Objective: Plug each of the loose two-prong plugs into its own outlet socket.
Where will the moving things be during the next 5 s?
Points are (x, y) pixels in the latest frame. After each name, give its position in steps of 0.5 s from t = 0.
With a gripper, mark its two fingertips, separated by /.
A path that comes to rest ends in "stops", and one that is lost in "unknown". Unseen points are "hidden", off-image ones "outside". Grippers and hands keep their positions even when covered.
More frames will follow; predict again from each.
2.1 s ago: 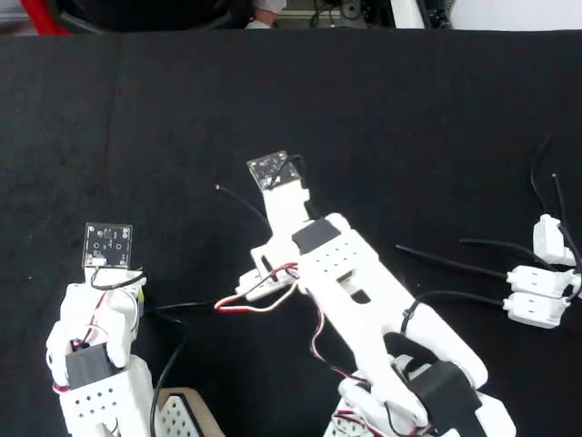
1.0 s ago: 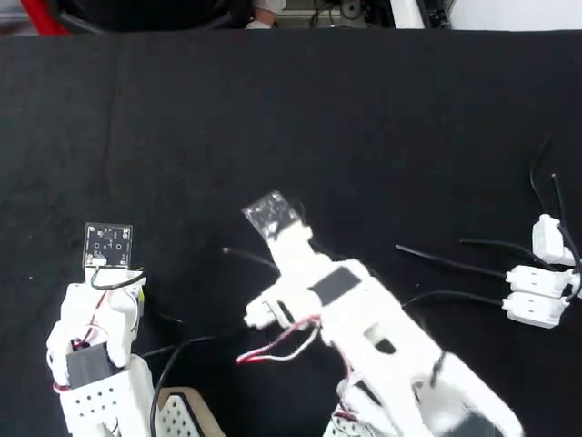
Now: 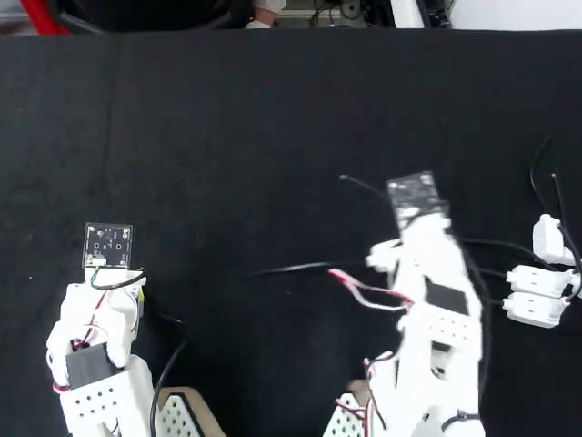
white plug and socket with black cords: (396, 257) (486, 221) (486, 230) hidden (486, 230) stops
right gripper: (398, 243)/(403, 269) (494, 209)/(488, 234) (494, 218)/(487, 243) (450, 215)/(451, 235) (345, 219)/(351, 222) (343, 237)/(349, 239) (342, 248)/(348, 249) stops

